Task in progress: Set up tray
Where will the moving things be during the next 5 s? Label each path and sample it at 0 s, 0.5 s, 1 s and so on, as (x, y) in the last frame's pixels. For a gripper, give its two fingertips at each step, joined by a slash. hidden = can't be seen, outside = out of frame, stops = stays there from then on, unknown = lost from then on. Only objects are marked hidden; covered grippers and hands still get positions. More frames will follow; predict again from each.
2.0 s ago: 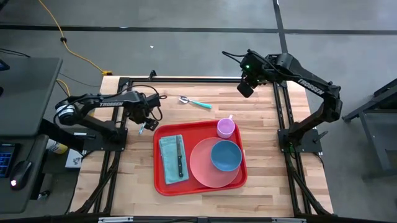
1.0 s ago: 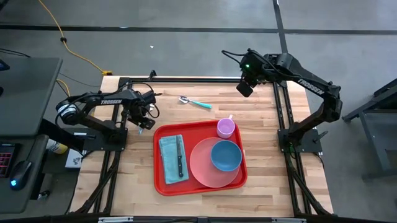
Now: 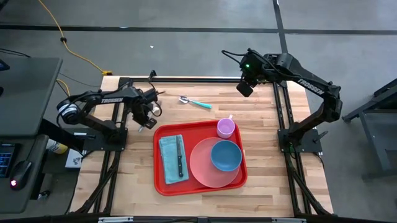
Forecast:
metal fork: (150, 117) (160, 116) (154, 116) (158, 124) (163, 131) (167, 139) (172, 142) (174, 145) stops
robot's left gripper: (143, 125)/(144, 126) (153, 128)/(153, 128) (149, 131)/(149, 132) (154, 132)/(155, 132) (161, 153)/(162, 153) (165, 156)/(166, 156) (168, 157)/(169, 157) (165, 162)/(166, 162) (172, 162)/(173, 163) (176, 156)/(177, 156) (169, 161)/(170, 161)
robot's right gripper: (248, 79)/(250, 76) (248, 79)/(250, 76) (253, 76)/(255, 73) (254, 76)/(256, 73) (253, 76)/(255, 73) (251, 77)/(253, 74) (253, 77)/(255, 74) (257, 76)/(259, 73) (260, 76)/(262, 73) (269, 78)/(272, 75) (275, 81)/(277, 78)

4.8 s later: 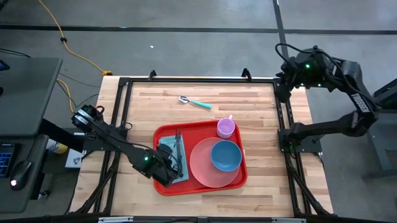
robot's left gripper: (170, 162)/(171, 162) (172, 157)/(173, 158) (171, 156)/(172, 156) (173, 159)/(174, 159) (175, 166)/(176, 167) (173, 166)/(174, 167) (177, 163)/(178, 163) (176, 164)/(177, 164) (173, 166)/(174, 166) (172, 166)/(178, 167) (174, 156)/(180, 157)
robot's right gripper: (273, 80)/(275, 77) (278, 83)/(280, 79) (285, 85)/(286, 82) (287, 88)/(288, 84) (288, 88)/(289, 84) stops

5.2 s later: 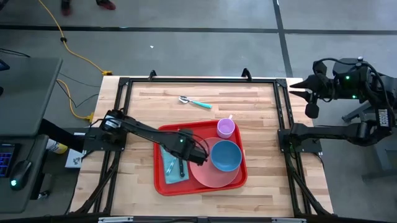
robot's left gripper: (181, 145)/(187, 147) (170, 119)/(176, 122) (153, 108)/(159, 112) (140, 103)/(145, 108) (133, 99)/(138, 104) stops
robot's right gripper: (287, 91)/(288, 88) (274, 95)/(274, 95) (229, 115)/(229, 115) (201, 134)/(201, 134) (195, 137)/(195, 137) (191, 141)/(191, 141) (190, 139)/(190, 139) (190, 140)/(190, 140) (190, 139)/(190, 139) (191, 138)/(191, 138) (187, 139)/(187, 139)

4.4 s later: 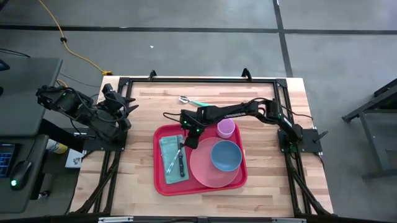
robot's right gripper: (190, 138)/(190, 138) (188, 139)/(188, 139) (182, 139)/(182, 139) (174, 140)/(174, 140) (176, 155)/(176, 155) (172, 161)/(172, 161) (166, 158)/(166, 158) (171, 161)/(171, 161) (187, 126)/(187, 126) (189, 103)/(190, 100) (190, 108)/(193, 100)

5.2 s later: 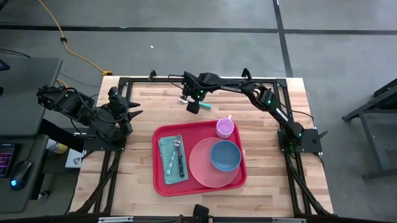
spoon with teal handle: (195, 102) (195, 102) (195, 102) (195, 102) (195, 102) (195, 102) (192, 105) (191, 92) (191, 82) stops
robot's left gripper: (140, 104)/(143, 111) (140, 104)/(143, 111) (140, 105)/(143, 112) (140, 105)/(143, 112) (140, 105)/(143, 112) (140, 105)/(143, 112) (141, 106)/(143, 112) (141, 102)/(144, 108) (148, 98)/(154, 103) (163, 103)/(169, 106) (185, 100)/(190, 106)
robot's right gripper: (191, 106)/(195, 98) (194, 105)/(197, 97) (204, 108)/(207, 100) (208, 109)/(211, 101) (209, 113)/(212, 105) (209, 113)/(210, 112) (208, 115)/(209, 114) (206, 103)/(206, 101) (204, 97)/(205, 95) (196, 98)/(197, 96) (203, 96)/(204, 94)

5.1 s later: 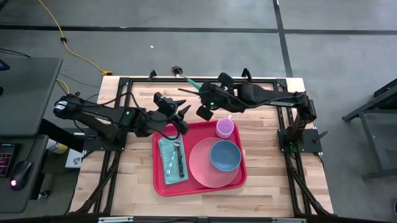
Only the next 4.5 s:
spoon with teal handle: (190, 81) (193, 78) (196, 75) (199, 72) (202, 68) (204, 65) (203, 64) (202, 66) (201, 68) (202, 70)
robot's left gripper: (185, 100)/(190, 105) (198, 88)/(202, 94) (197, 80)/(202, 85) (203, 75)/(207, 80) (204, 75)/(209, 80) (201, 70)/(206, 75) (206, 69)/(210, 75) (205, 67)/(209, 73) (206, 67)/(209, 71) (206, 67)/(207, 69)
robot's right gripper: (205, 94)/(206, 92) (209, 90)/(210, 88) (214, 84)/(215, 83) (214, 83)/(215, 81) (218, 80)/(219, 78) (221, 76)/(222, 74) (219, 75)/(220, 73) (218, 77)/(219, 75) (216, 79)/(217, 77) (216, 80)/(216, 78)

